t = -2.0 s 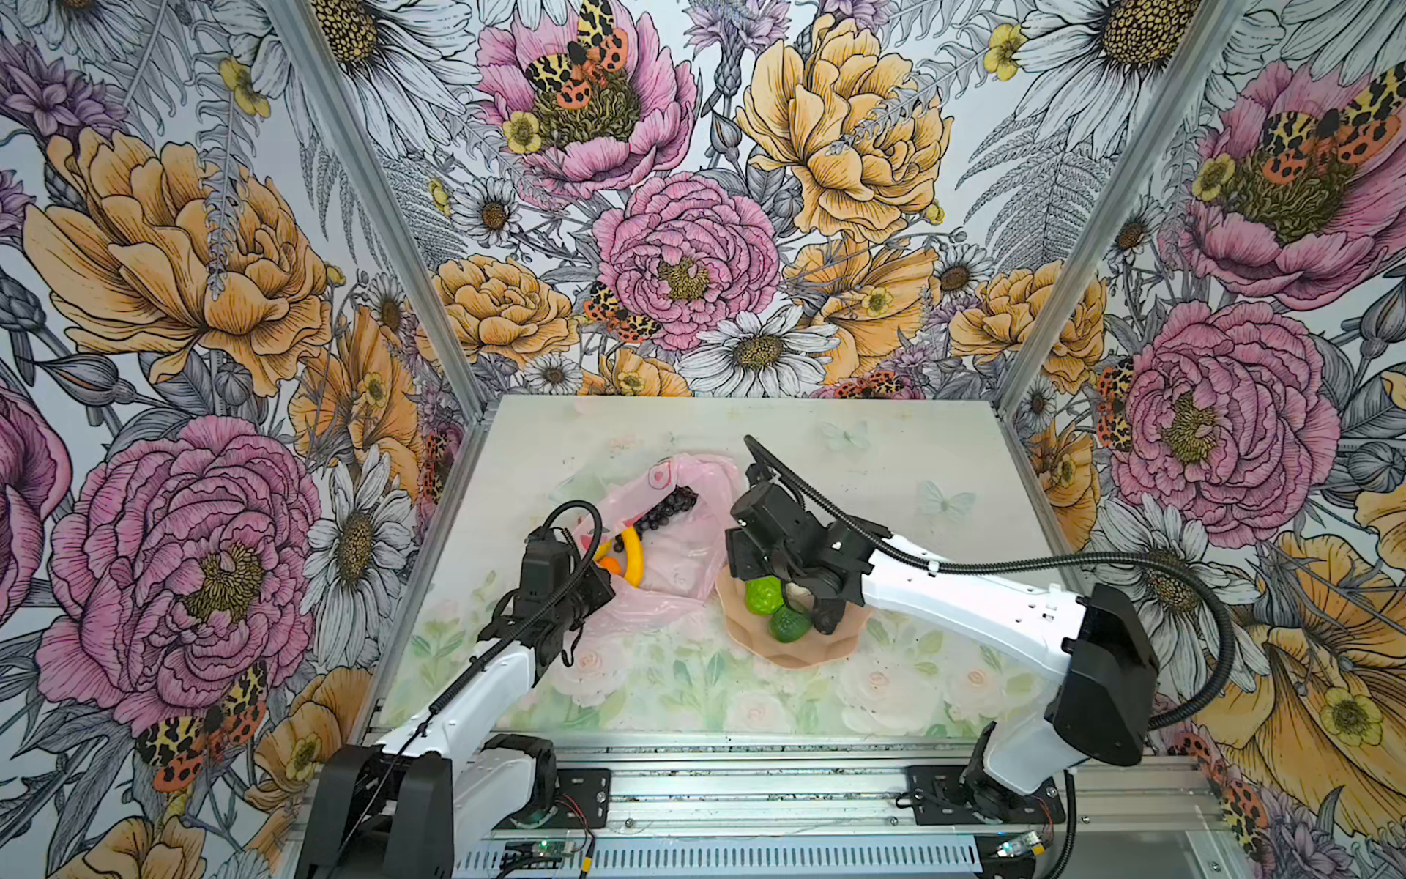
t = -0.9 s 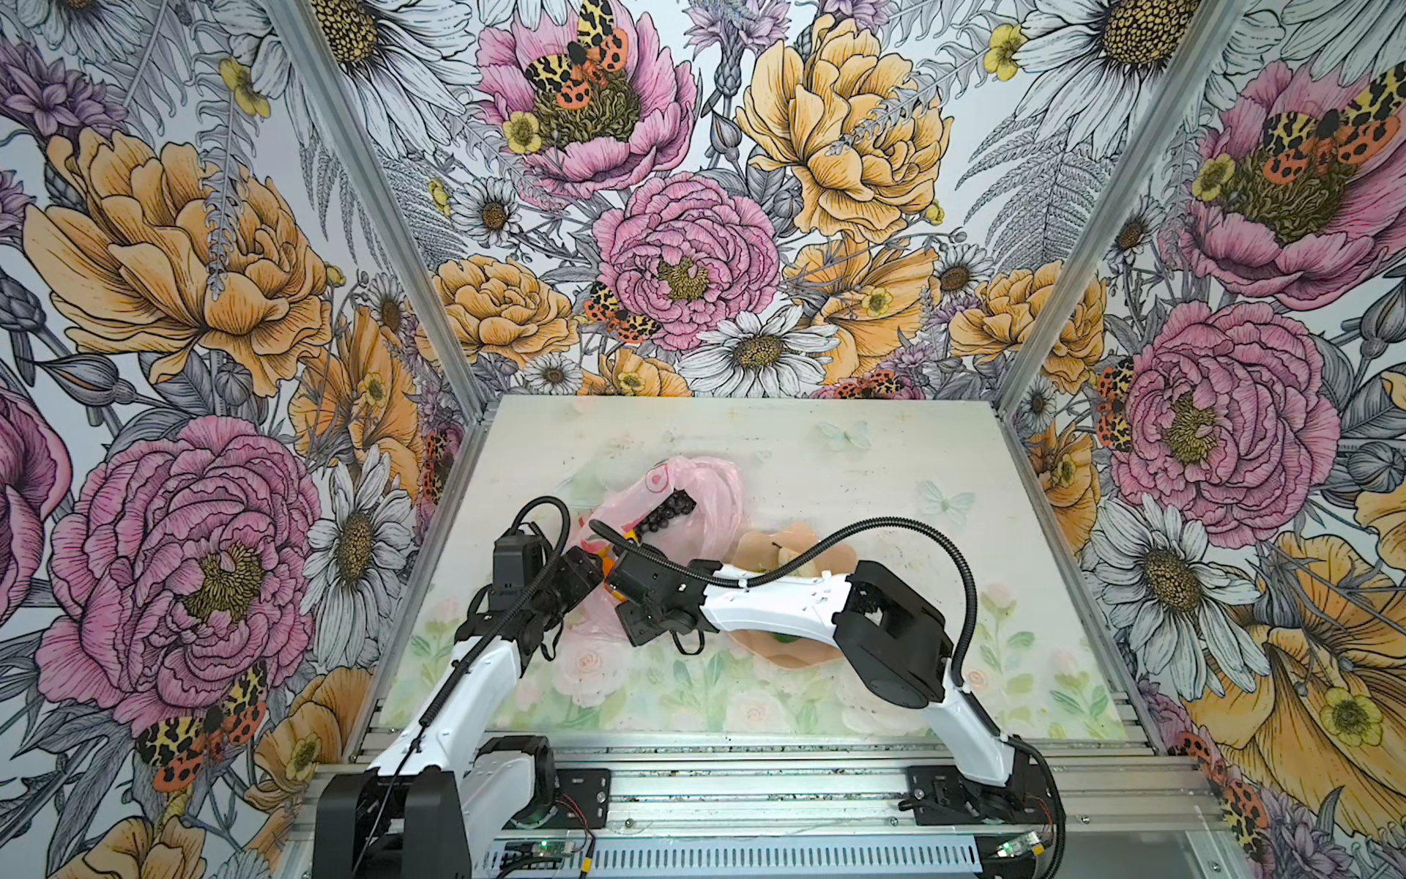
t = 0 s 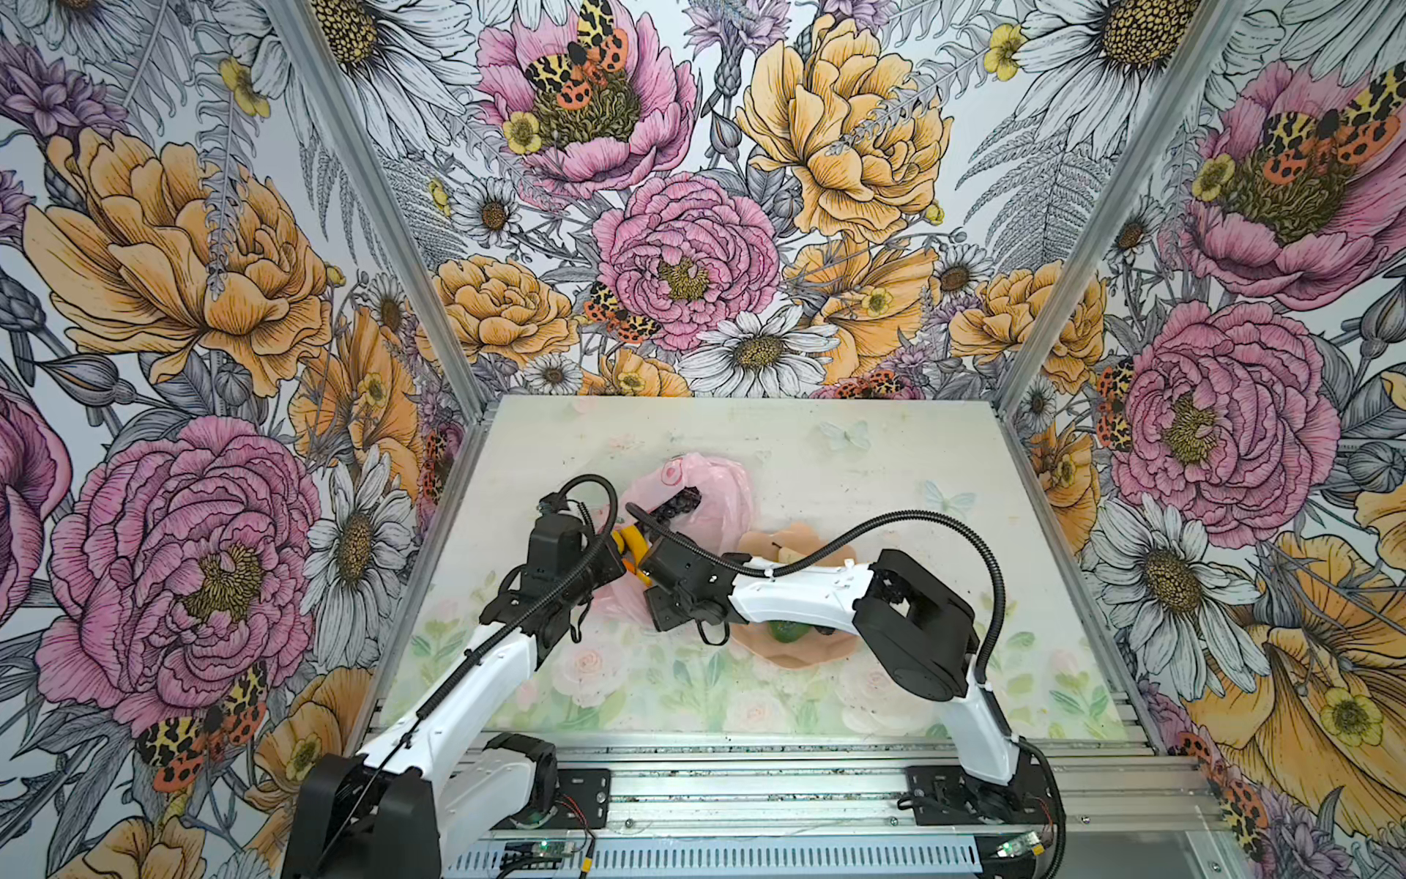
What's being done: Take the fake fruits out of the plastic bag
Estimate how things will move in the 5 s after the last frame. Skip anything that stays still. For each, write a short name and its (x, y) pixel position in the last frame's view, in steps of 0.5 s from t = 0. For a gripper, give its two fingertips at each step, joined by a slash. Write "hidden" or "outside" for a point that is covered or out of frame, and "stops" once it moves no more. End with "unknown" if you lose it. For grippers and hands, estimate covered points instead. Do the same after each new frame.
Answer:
pink plastic bag: (672, 538) (646, 552) stops
yellow lemon: (626, 543) (606, 571) (600, 571) hidden hidden hidden hidden hidden hidden hidden (771, 629)
robot's left gripper: (614, 544)/(614, 544) (564, 592)/(564, 592) (570, 592)/(570, 592) (569, 590)/(569, 590) (568, 588)/(568, 588) (568, 588)/(568, 588) (571, 588)/(571, 588) (570, 589)/(570, 589) (565, 572)/(565, 572) stops
robot's right gripper: (653, 606)/(683, 594) (645, 600)/(680, 586) (593, 577)/(628, 561) (583, 578)/(619, 563) (577, 568)/(616, 558) (582, 561)/(618, 553) (594, 560)/(623, 552) (620, 567)/(648, 557) (704, 581)/(733, 568) (746, 613)/(774, 598) (746, 632)/(773, 615)

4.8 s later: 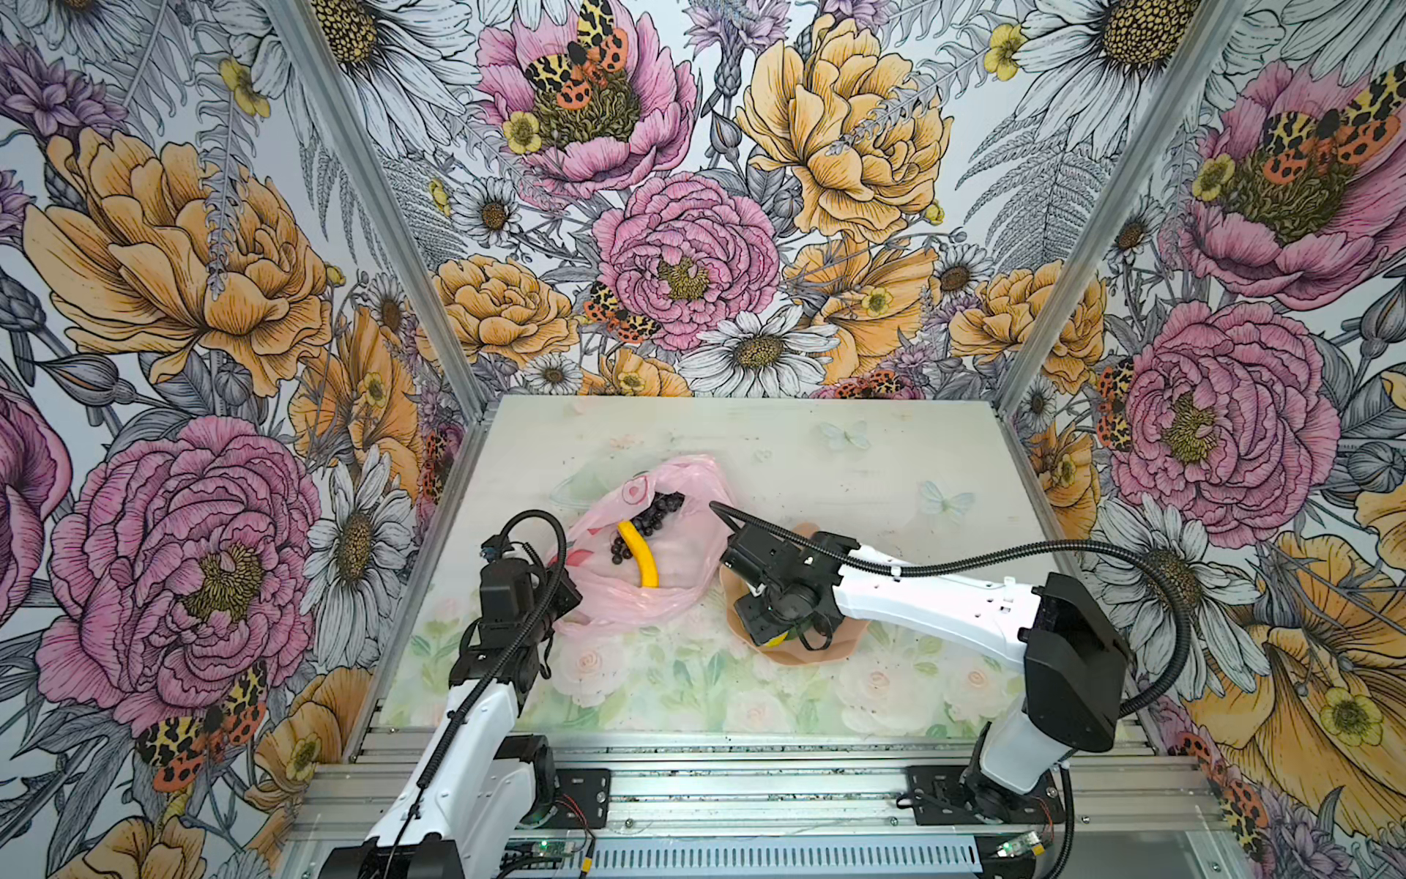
robot's left gripper: (565, 571)/(565, 571) (565, 571)/(565, 571) (565, 570)/(565, 570) (565, 570)/(565, 570) (564, 568)/(564, 568) (565, 569)/(565, 569) (578, 590)/(578, 590) (594, 608)/(594, 608) (599, 622)/(599, 622) stops
robot's right gripper: (748, 627)/(775, 611) (743, 631)/(776, 610) (742, 630)/(782, 604) (760, 623)/(798, 599) (758, 615)/(792, 591) (749, 607)/(786, 581) (675, 573)/(713, 553) (635, 573)/(667, 559) (621, 582)/(653, 570) (620, 590)/(651, 579) (620, 590)/(644, 582)

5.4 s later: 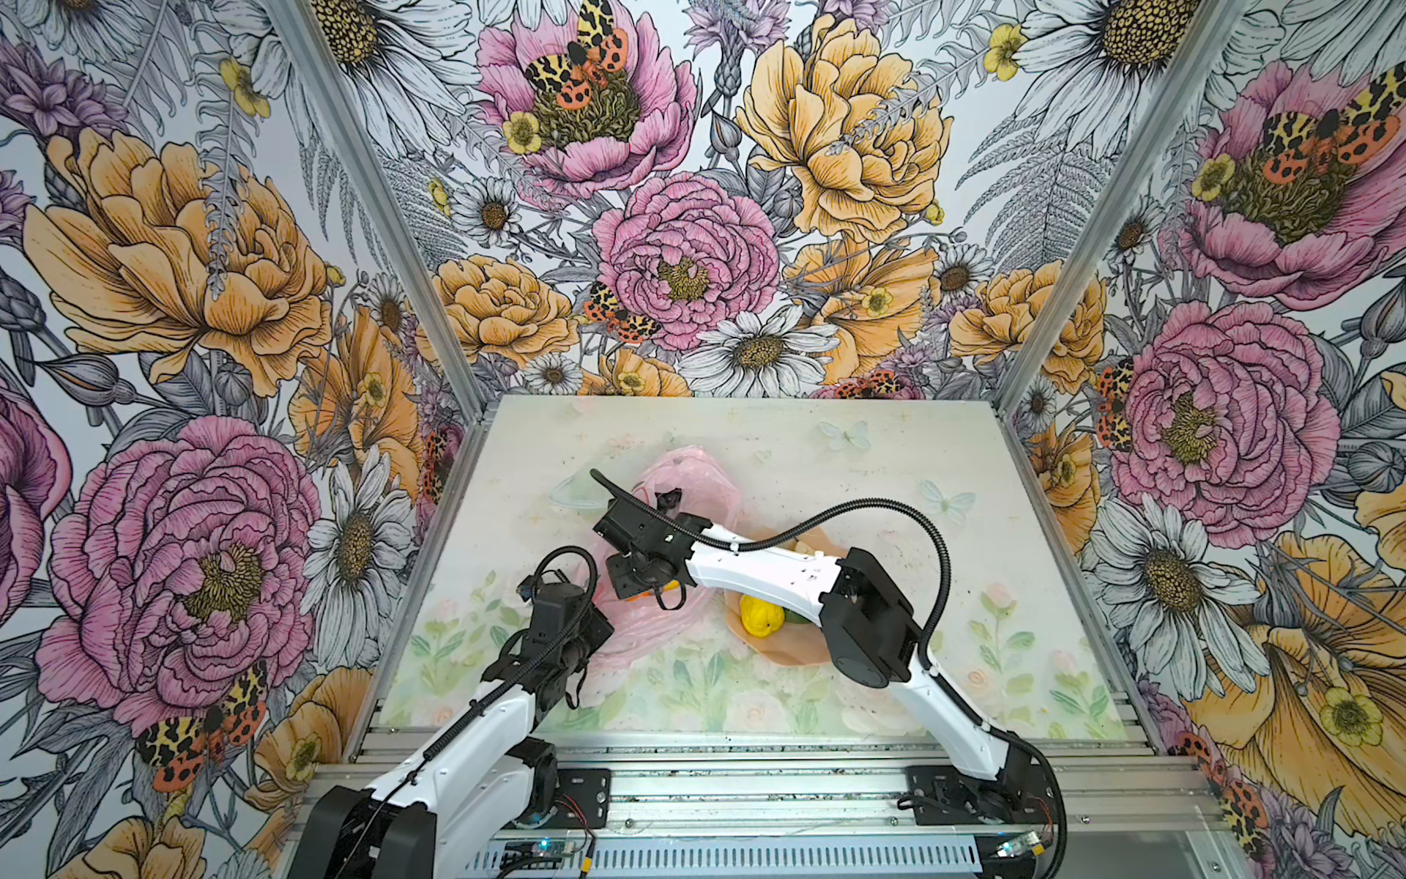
robot's left gripper: (598, 619)/(598, 619) (598, 617)/(598, 617) (592, 584)/(592, 584) (587, 561)/(587, 561) stops
robot's right gripper: (618, 577)/(640, 569) (617, 566)/(639, 558) (634, 568)/(656, 556) (730, 558)/(753, 547) (810, 548)/(834, 540) (830, 551)/(853, 543) (835, 555)/(860, 545) (829, 559)/(859, 547) (818, 562)/(855, 547) (824, 554)/(866, 541) (833, 565)/(868, 553)

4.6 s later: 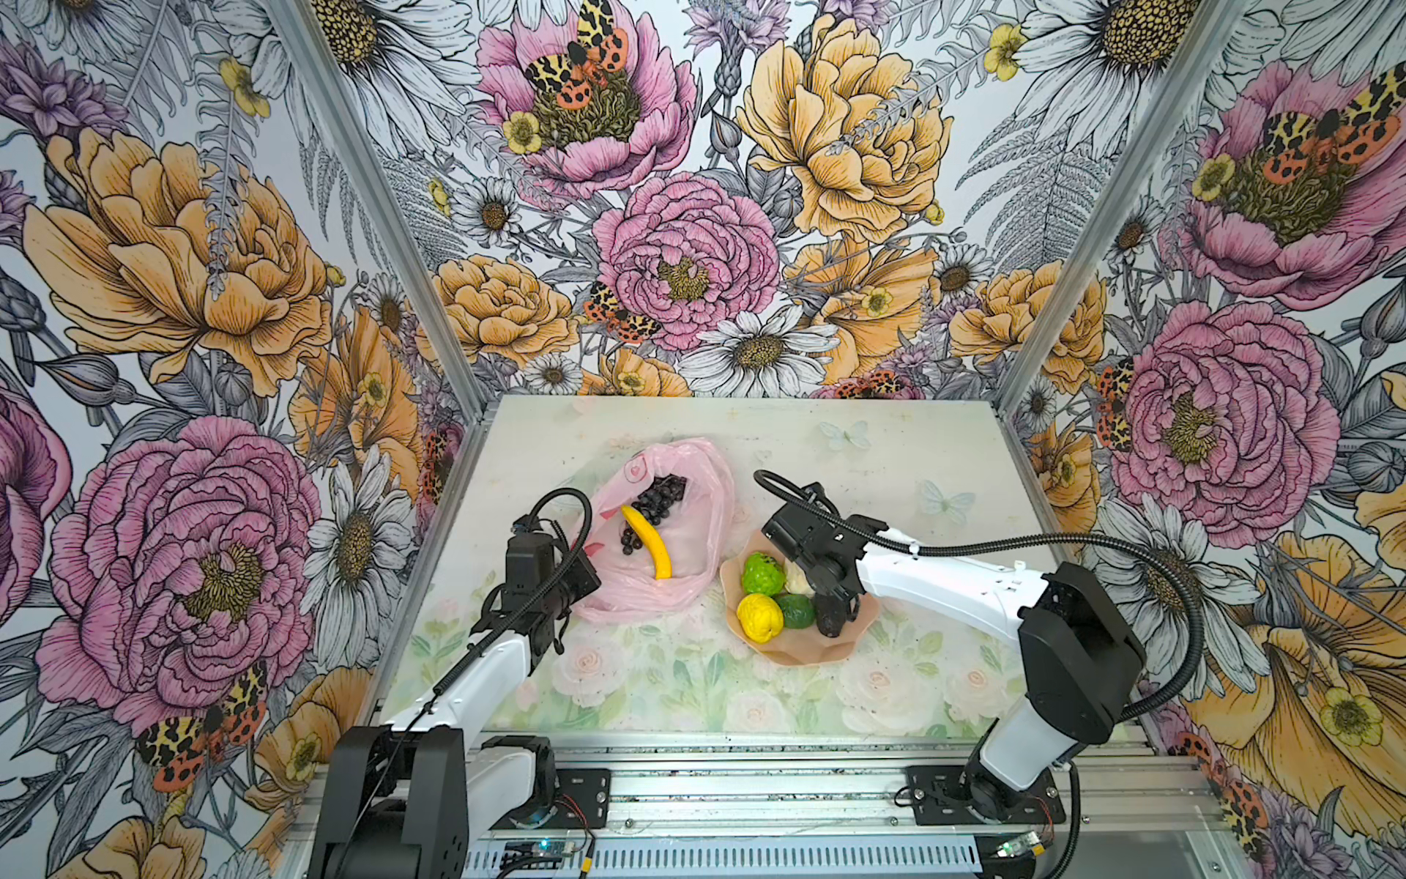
yellow banana: (650, 541) (650, 541) (652, 541) (659, 543) (659, 543) (664, 543) (666, 543) (670, 539) (678, 532) (685, 524) (692, 538)
robot's right gripper: (826, 557)/(867, 543) (831, 565)/(867, 553) (778, 541)/(817, 529) (690, 544)/(724, 532) (664, 556)/(693, 547) (661, 558)/(686, 551) (665, 556)/(682, 552) (669, 552)/(684, 549) (676, 534)/(690, 532) (681, 522)/(696, 519) (689, 544)/(704, 540)

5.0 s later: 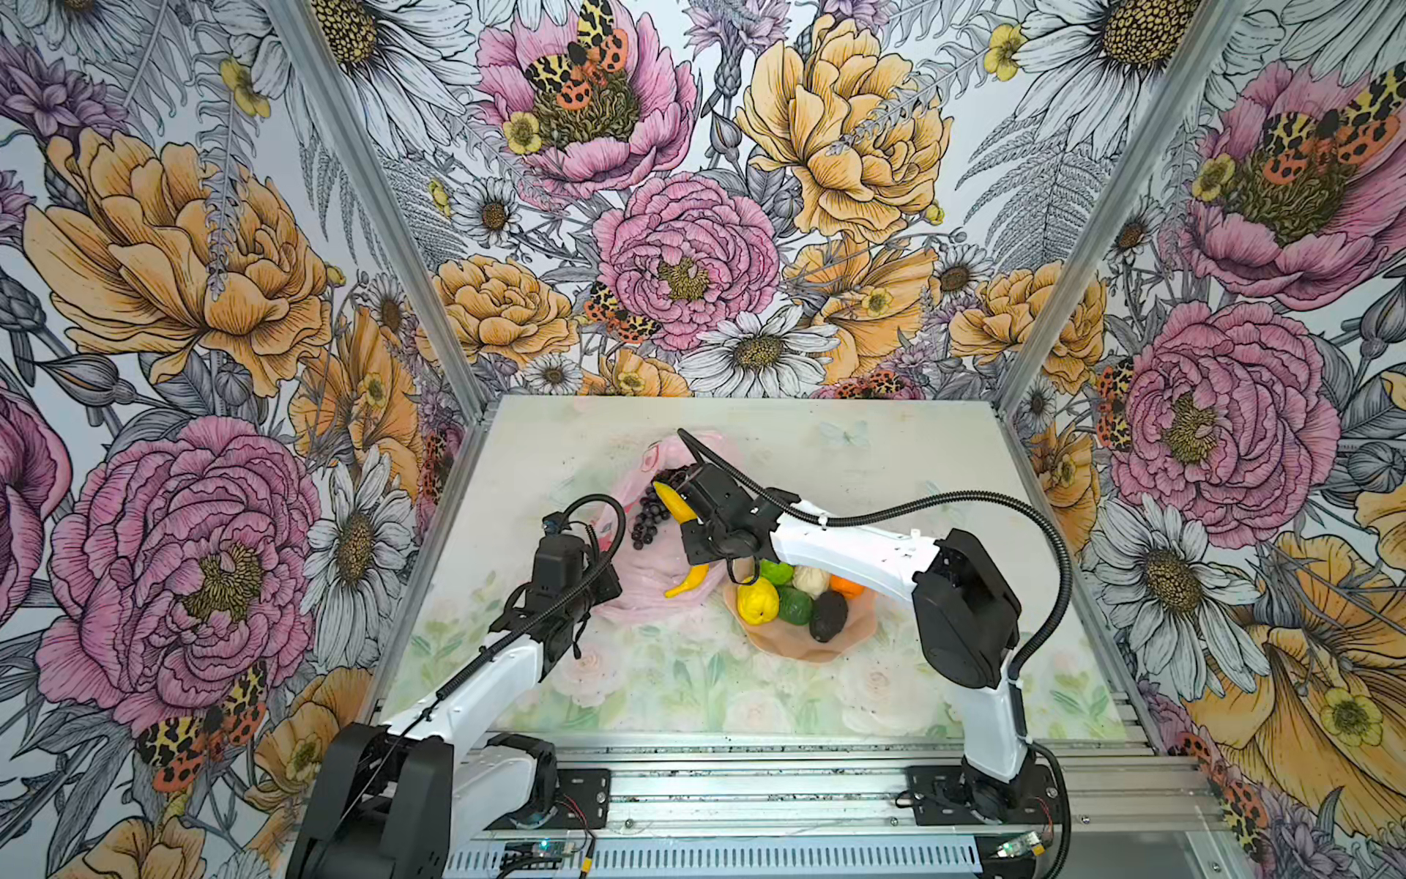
yellow banana: (692, 538) (713, 556) (786, 570) (844, 584) (857, 596) (845, 608) (836, 616) (833, 620) stops
robot's right gripper: (689, 544)/(704, 540) (713, 558)/(728, 553) (805, 566)/(821, 561) (856, 594)/(873, 594) (864, 603)/(880, 607) (842, 620)/(858, 628) (838, 626)/(853, 638) (830, 622)/(849, 637) (826, 615)/(852, 638) (853, 591)/(874, 610) (848, 574)/(868, 586)

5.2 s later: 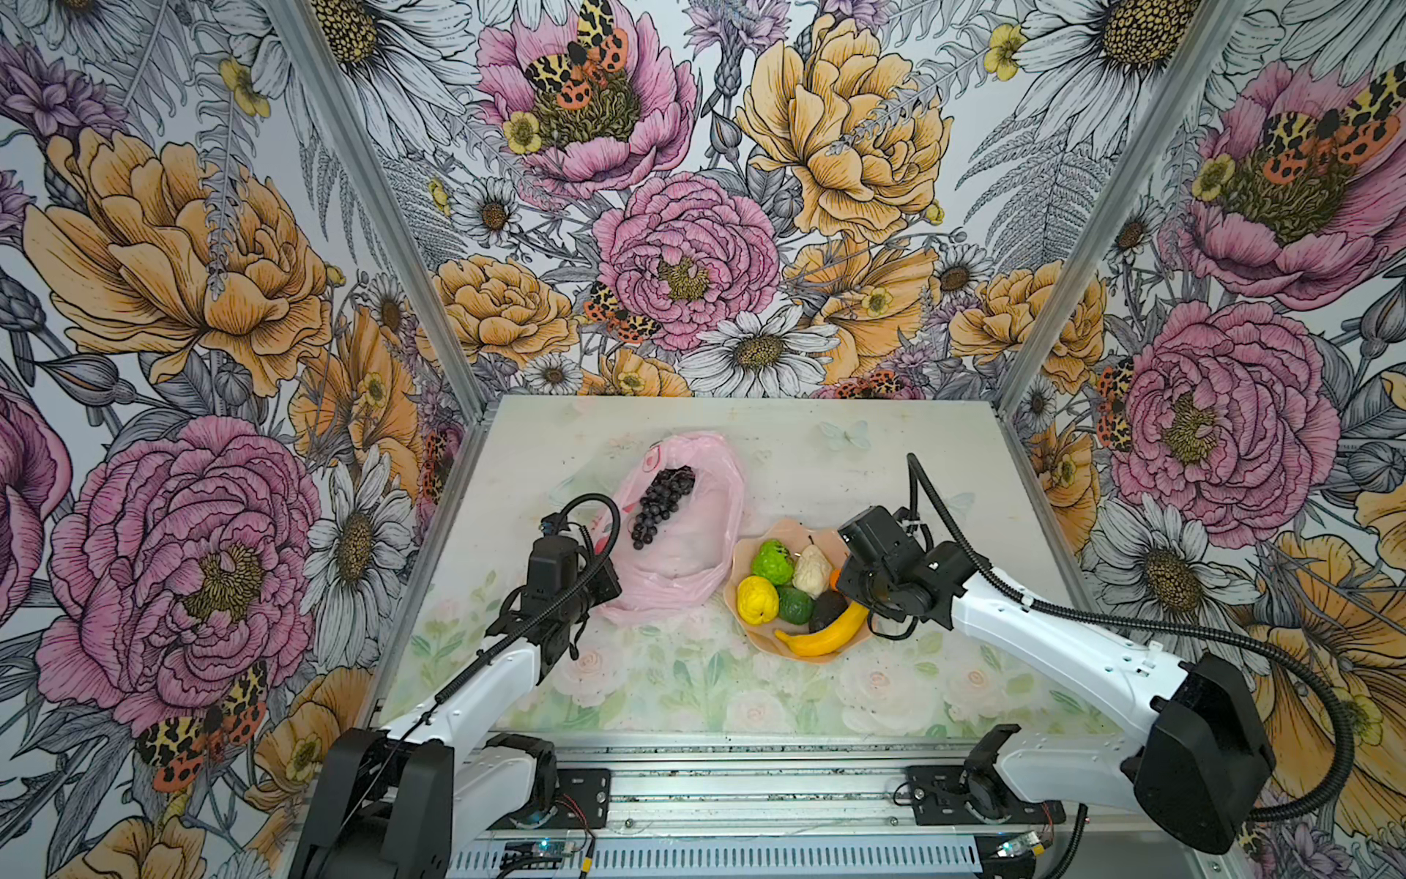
pink plastic bag: (670, 527) (670, 527) (670, 527) (669, 536) (661, 557) (661, 574) stops
dark grape bunch: (661, 503) (661, 503) (661, 503) (658, 512) (650, 533) (649, 546) stops
robot's left gripper: (610, 563)/(610, 563) (613, 562)/(613, 562) (614, 563)/(614, 563) (619, 571)/(619, 571) (602, 589)/(602, 589) (608, 621)/(608, 621) stops
robot's right gripper: (846, 578)/(865, 589) (844, 586)/(862, 596) (841, 579)/(868, 593) (758, 508)/(788, 516) (666, 519)/(688, 521) (656, 507)/(677, 510) stops

